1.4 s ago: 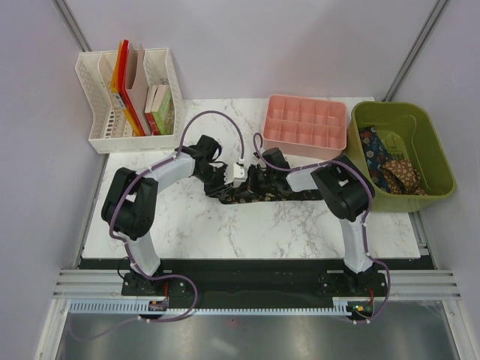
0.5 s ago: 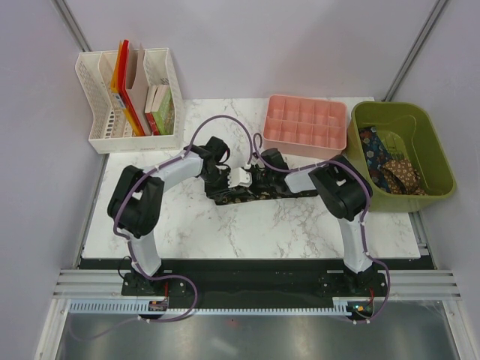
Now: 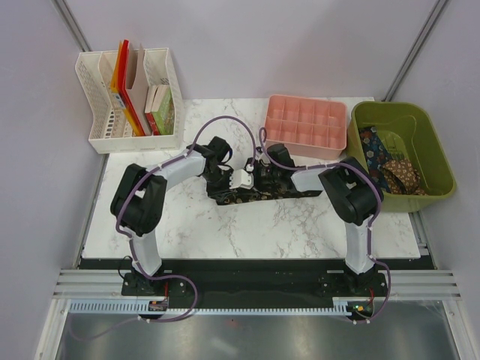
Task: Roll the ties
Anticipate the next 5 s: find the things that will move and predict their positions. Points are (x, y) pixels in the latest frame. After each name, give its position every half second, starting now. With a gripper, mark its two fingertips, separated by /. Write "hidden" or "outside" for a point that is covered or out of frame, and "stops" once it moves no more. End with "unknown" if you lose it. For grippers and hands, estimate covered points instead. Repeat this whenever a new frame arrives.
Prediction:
dark patterned tie: (269, 193) (269, 192) (270, 192) (269, 192) (259, 196) (257, 196) (259, 196) (260, 196) stops
robot's left gripper: (223, 196)/(223, 201) (224, 195)/(224, 202) (225, 185)/(224, 205) (205, 152)/(213, 172) (201, 179)/(204, 200) (208, 184)/(208, 203) (218, 192)/(217, 202) (225, 194)/(225, 203) (227, 194)/(227, 201) stops
robot's right gripper: (230, 188)/(236, 193) (234, 193)/(234, 193) (240, 195)/(240, 195) (238, 194)/(238, 194) (223, 199)/(223, 199) (222, 200)/(222, 200) (222, 200)/(222, 200) (222, 200)/(222, 200) (226, 198)/(228, 199) (234, 194)/(238, 197) (230, 190)/(236, 194)

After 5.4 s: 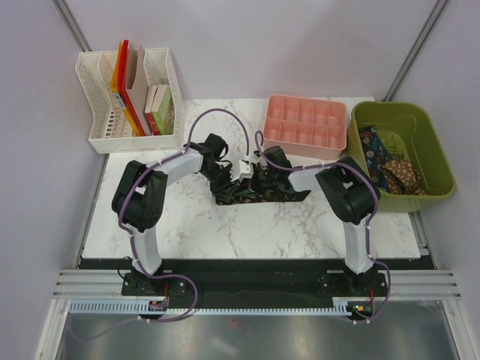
robot's left gripper: (229, 194)/(229, 200) (224, 187)/(225, 200) (217, 186)/(217, 202) (221, 189)/(221, 198) (224, 187)/(225, 194) (226, 187)/(227, 194) (226, 190)/(227, 197) (228, 193)/(228, 200) stops

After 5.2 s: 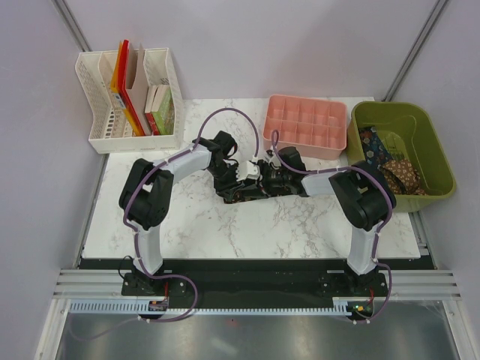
robot's left gripper: (231, 193)/(231, 200) (231, 193)/(231, 200) (231, 193)/(231, 200) (231, 188)/(231, 198) (229, 181)/(229, 201) (225, 180)/(227, 200) (226, 181)/(227, 201) (221, 187)/(221, 206) (221, 184)/(221, 204) (227, 190)/(226, 203) (227, 190)/(227, 201)
robot's right gripper: (238, 189)/(244, 195) (238, 190)/(239, 191) (240, 191)/(240, 191) (242, 192)/(242, 192) (244, 192)/(244, 192) (247, 192)/(247, 192) (246, 193)/(246, 193) (233, 199)/(233, 199) (232, 198)/(232, 198) (232, 197)/(232, 197) (234, 194)/(234, 194)

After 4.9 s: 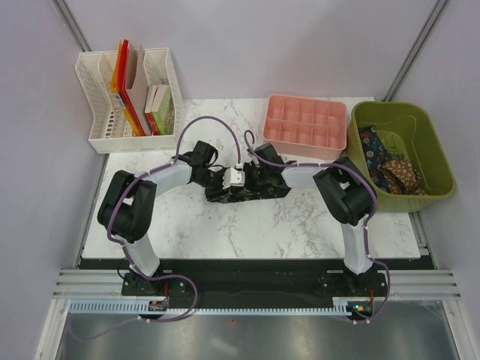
robot's left gripper: (227, 190)/(227, 201) (227, 190)/(227, 200) (224, 186)/(225, 200) (226, 184)/(227, 200) (227, 185)/(229, 201) (231, 193)/(231, 202) (232, 197)/(230, 208) (227, 190)/(226, 210) (227, 190)/(228, 208) (227, 188)/(227, 197) (243, 205)/(243, 205)

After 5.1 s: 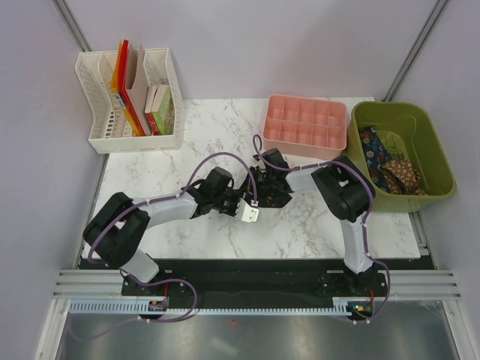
robot's left gripper: (244, 204)/(244, 204) (246, 202)/(246, 202) (245, 207)/(245, 207) (244, 206)/(243, 211) (219, 174)/(221, 199) (225, 183)/(225, 201) (234, 190)/(234, 198) stops
robot's right gripper: (235, 198)/(235, 198) (235, 198)/(235, 198) (235, 197)/(235, 197) (235, 197)/(235, 197) (235, 196)/(235, 196) (235, 196)/(235, 196) (235, 197)/(235, 197) (236, 196)/(236, 196) (238, 193)/(241, 195) (241, 193)/(246, 197) (241, 192)/(246, 197)

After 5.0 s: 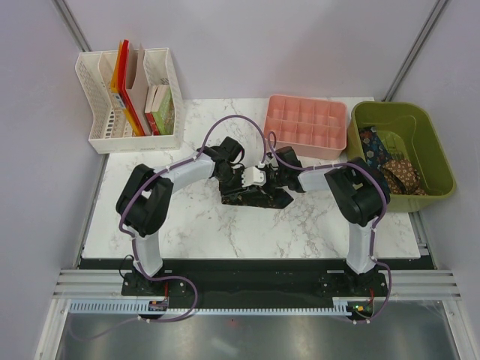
robot's left gripper: (235, 192)/(235, 200) (235, 192)/(236, 200) (236, 192)/(236, 199) (238, 191)/(238, 202) (242, 187)/(242, 202) (234, 182)/(235, 202) (249, 187)/(249, 200) (252, 190)/(252, 201) stops
robot's right gripper: (241, 192)/(245, 197) (238, 187)/(242, 191) (242, 192)/(242, 192) (245, 194)/(245, 194) (249, 196)/(249, 196) (251, 196)/(251, 196) (251, 196)/(251, 196) (251, 196)/(251, 196) (253, 193)/(256, 195) (257, 191)/(263, 196) (256, 191)/(261, 196)

